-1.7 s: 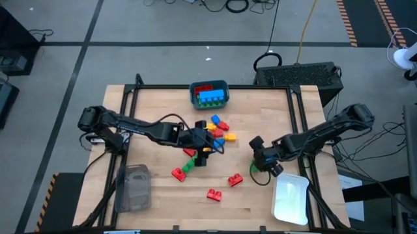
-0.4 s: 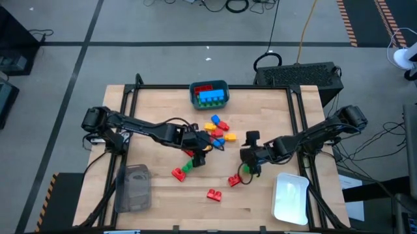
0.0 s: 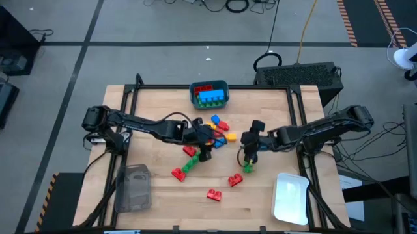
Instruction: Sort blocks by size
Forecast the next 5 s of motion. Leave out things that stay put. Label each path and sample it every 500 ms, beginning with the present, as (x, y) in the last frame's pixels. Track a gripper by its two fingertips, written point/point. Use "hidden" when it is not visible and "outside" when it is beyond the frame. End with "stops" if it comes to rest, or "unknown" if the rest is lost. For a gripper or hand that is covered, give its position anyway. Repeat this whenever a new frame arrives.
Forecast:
robot's left gripper: (213, 134)/(216, 145) (216, 118)/(220, 129) (220, 113)/(225, 124) (205, 137)/(208, 147) (198, 141)/(201, 151) (198, 132)/(199, 142) (198, 135)/(197, 145) (198, 138)/(197, 145) (195, 135)/(195, 141) (176, 140)/(179, 147) (155, 163)/(157, 171)
robot's right gripper: (240, 144)/(243, 135) (245, 137)/(249, 129) (258, 143)/(263, 135) (245, 144)/(251, 137) (246, 146)/(250, 138) (246, 146)/(250, 138) (246, 146)/(250, 137) (246, 141)/(250, 132) (246, 140)/(250, 131) (244, 139)/(248, 131) (242, 135)/(246, 127)

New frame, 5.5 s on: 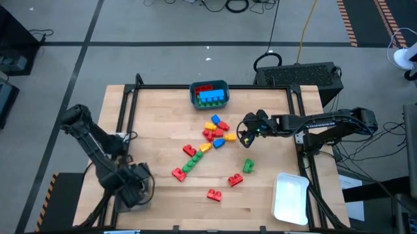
small red block: (179, 174) (179, 174) (179, 174) (179, 174) (179, 174) hidden hidden hidden hidden (157, 172) (143, 176)
robot's left gripper: (137, 174)/(140, 182) (134, 177)/(139, 189) (139, 173)/(143, 186) (154, 163)/(155, 177) (180, 162)/(175, 175) (182, 166)/(176, 177) (179, 167)/(174, 176) (180, 168)/(176, 175) (175, 166)/(173, 173) (149, 169)/(150, 177) (136, 174)/(138, 181)
robot's right gripper: (238, 132)/(244, 124) (238, 132)/(243, 125) (237, 135)/(243, 128) (237, 135)/(243, 128) (239, 136)/(244, 128) (239, 142)/(244, 135) stops

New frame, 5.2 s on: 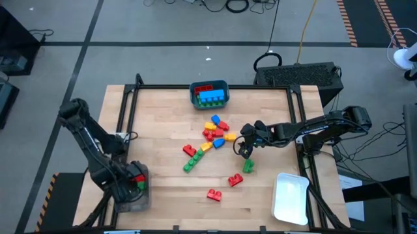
robot's left gripper: (131, 176)/(133, 183) (128, 175)/(132, 184) (137, 170)/(140, 179) (154, 162)/(155, 171) (174, 149)/(174, 159) (187, 146)/(185, 155) (190, 146)/(188, 154) (191, 147)/(188, 155) (182, 148)/(180, 154) (168, 157)/(168, 164) (151, 167)/(152, 175)

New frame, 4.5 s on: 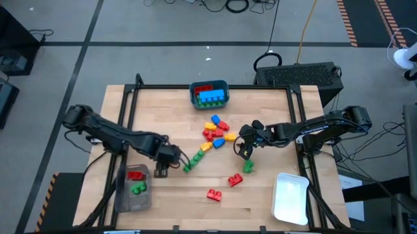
small red block: (208, 135) (208, 135) (208, 135) (208, 135) (208, 135) (208, 135) (208, 135) (208, 135) (210, 136) (208, 140) (204, 145)
small yellow block: (207, 146) (207, 146) (207, 146) (207, 146) (207, 146) (207, 146) (207, 146) (207, 146) hidden hidden (197, 149)
robot's left gripper: (168, 157)/(168, 164) (151, 167)/(152, 175) (138, 173)/(139, 181) (139, 167)/(143, 182) (155, 153)/(159, 168) (182, 137)/(185, 152) (196, 128)/(201, 141) (206, 127)/(211, 139) (209, 128)/(214, 140) (207, 131)/(209, 144) (212, 134)/(210, 148)

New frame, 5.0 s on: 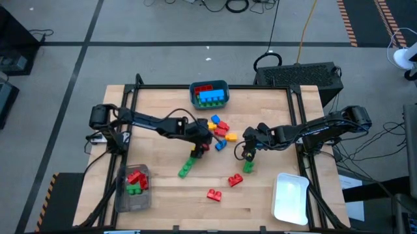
small red block: (204, 145) hidden hidden hidden hidden hidden (163, 159) hidden hidden (128, 203) (125, 203)
robot's left gripper: (212, 135)/(209, 148) (202, 133)/(212, 141) (202, 140)/(212, 145) (200, 140)/(205, 143) (200, 136)/(204, 140) (187, 139)/(190, 144) (159, 158)/(162, 164) (137, 174)/(139, 180) (133, 180)/(135, 188) (134, 178)/(137, 187) (145, 173)/(147, 183)
robot's right gripper: (243, 146)/(248, 138) (243, 146)/(248, 138) (244, 146)/(249, 139) (244, 146)/(249, 139) (243, 146)/(248, 138) (230, 147)/(234, 138) (229, 147)/(232, 138) (229, 147)/(232, 138) (228, 149)/(231, 140) (234, 157)/(236, 148) (248, 158)/(248, 148)

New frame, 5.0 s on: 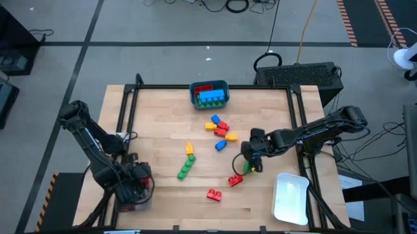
small yellow block: (231, 137) hidden hidden hidden (253, 148) (268, 161) (284, 183) hidden (287, 190) stops
robot's left gripper: (146, 172)/(148, 182) (164, 161)/(166, 171) (175, 154)/(178, 163) (185, 151)/(187, 160) (194, 148)/(196, 158) (198, 149)/(200, 158) (199, 144)/(201, 153) stops
robot's right gripper: (247, 156)/(248, 145) (231, 142)/(232, 132) (234, 142)/(234, 134) (234, 141)/(234, 137) (258, 152)/(259, 148) (283, 179)/(285, 174) (289, 189)/(291, 185) (284, 190)/(288, 182) (263, 174)/(267, 166) (240, 157)/(240, 148) (224, 148)/(221, 139)

